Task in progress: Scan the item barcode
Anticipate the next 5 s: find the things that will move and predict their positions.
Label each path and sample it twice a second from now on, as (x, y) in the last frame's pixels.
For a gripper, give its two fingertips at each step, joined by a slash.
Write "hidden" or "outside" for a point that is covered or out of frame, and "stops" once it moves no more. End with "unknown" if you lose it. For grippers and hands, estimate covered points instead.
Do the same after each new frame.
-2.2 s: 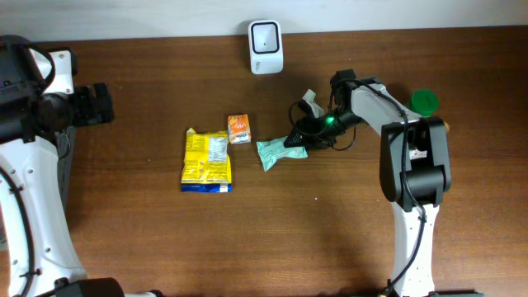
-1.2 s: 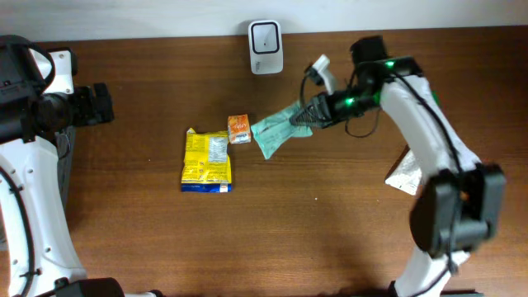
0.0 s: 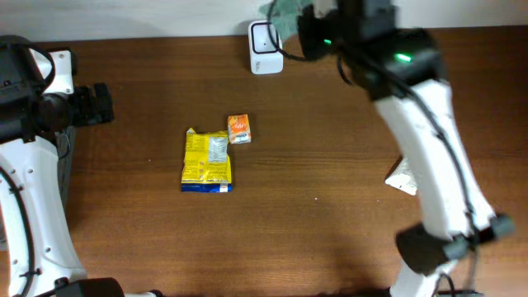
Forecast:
teal packet: (285, 15) hidden (276, 13) (275, 11) hidden hidden (394, 135) (398, 144) (399, 144) hidden (399, 144)
robot's right gripper: (306, 15)/(306, 15) (279, 5)/(279, 5) (277, 13)/(277, 13) (275, 9)/(275, 8) (274, 23)/(274, 22) (339, 43)/(340, 43) (407, 107)/(408, 107) (416, 138)/(420, 139) (400, 122)/(424, 129) (268, 106)/(291, 105) (237, 132)/(257, 132)

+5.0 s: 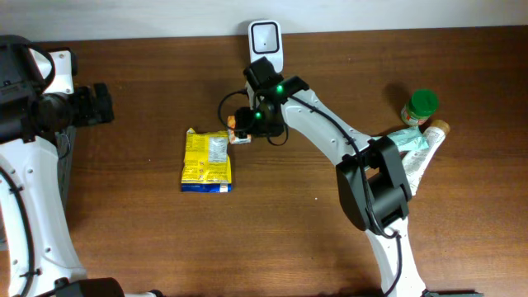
small orange pack: (239, 129) (239, 129) (239, 129) (239, 129) (255, 132) (260, 125) (265, 120) (291, 110) (307, 88) (299, 68) (287, 40)
robot's right gripper: (237, 132)/(257, 132) (240, 136)/(254, 137) (243, 136)/(249, 136) (247, 137)/(247, 137) (262, 138)/(263, 138) (268, 130)/(268, 130) (272, 127)/(272, 128) (300, 117)/(300, 117) (309, 104)/(309, 104) (303, 101)/(303, 101) (285, 5)/(286, 4)

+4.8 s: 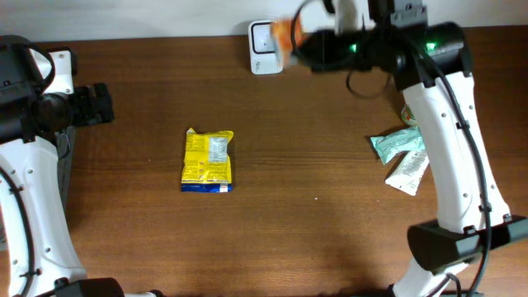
small orange pack: (287, 40) hidden hidden hidden hidden hidden (329, 35) (369, 83) (390, 116) (385, 121) (386, 119)
robot's left gripper: (61, 106)/(110, 99) (61, 106)/(110, 99) (61, 106)/(110, 99) (61, 106)/(110, 99) (61, 106)/(110, 99) (61, 106)/(110, 99) (61, 106)/(110, 99) (61, 106)/(110, 99) (61, 106)/(110, 99) (61, 106)/(110, 99) (92, 102)/(134, 95)
robot's right gripper: (294, 49)/(294, 49) (274, 13)/(275, 13) (277, 28)/(278, 28) (282, 28)/(282, 28) (279, 31)/(279, 31) (276, 13)/(276, 13) (344, 62)/(344, 62) (406, 95)/(406, 95) (397, 121)/(403, 122) (385, 123)/(400, 126) (351, 95)/(369, 99)

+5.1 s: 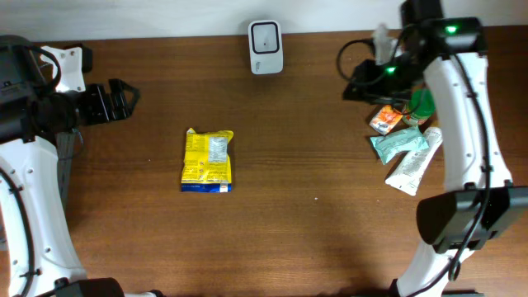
yellow and blue snack bag: (207, 162) (207, 162) (207, 162) (212, 164) (219, 167) (219, 167) (220, 167) (229, 167) (266, 124) (285, 129) (281, 110)
robot's left gripper: (99, 100)/(139, 93) (174, 121)/(174, 121) (185, 148)/(185, 148) (192, 155)/(192, 155) (204, 163)/(204, 163) (204, 163)/(204, 163) (204, 164)/(204, 164) (198, 166)/(198, 166) (159, 126)/(174, 124) (148, 125)/(184, 120) (148, 125)/(184, 120)
robot's right gripper: (338, 99)/(355, 102) (282, 127)/(291, 127) (255, 135)/(264, 136) (236, 144)/(243, 145) (240, 153)/(251, 156) (222, 161)/(231, 165) (213, 159)/(216, 160) (228, 157)/(228, 157) (262, 121)/(263, 121) (282, 128)/(282, 128) (271, 120)/(271, 119)

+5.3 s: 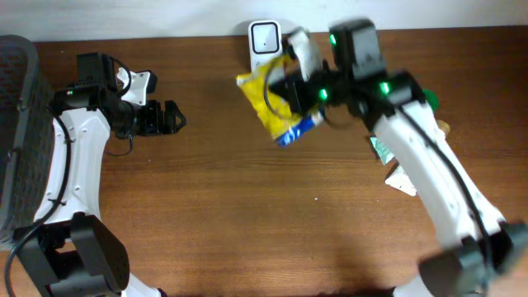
yellow and blue snack bag: (279, 99) hidden (285, 27) (284, 28) (283, 29) (322, 53) (370, 81) (407, 138) (387, 183) (380, 191) (380, 191)
robot's right gripper: (271, 88)/(271, 88) (267, 37)/(267, 37) (274, 15)/(274, 15) (270, 25)/(270, 25) (272, 25)/(272, 25) (275, 28)/(275, 27) (354, 61)/(354, 60) (405, 124)/(406, 124) (406, 137)/(424, 143) (383, 112)/(428, 106) (369, 174)/(417, 159)

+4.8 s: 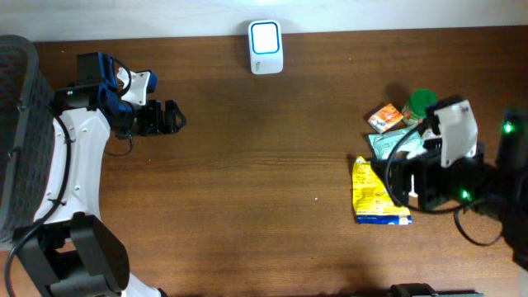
robot's left gripper: (148, 125)/(184, 120) (148, 125)/(184, 120) (148, 125)/(184, 120) (148, 125)/(184, 120) (148, 125)/(184, 120) (148, 125)/(184, 120) (138, 118)/(183, 121) (128, 144)/(179, 157) (150, 182)/(193, 194) stops
robot's right gripper: (366, 163)/(412, 146) (384, 146)/(438, 133) (363, 157)/(413, 143) (349, 188)/(392, 175) stops

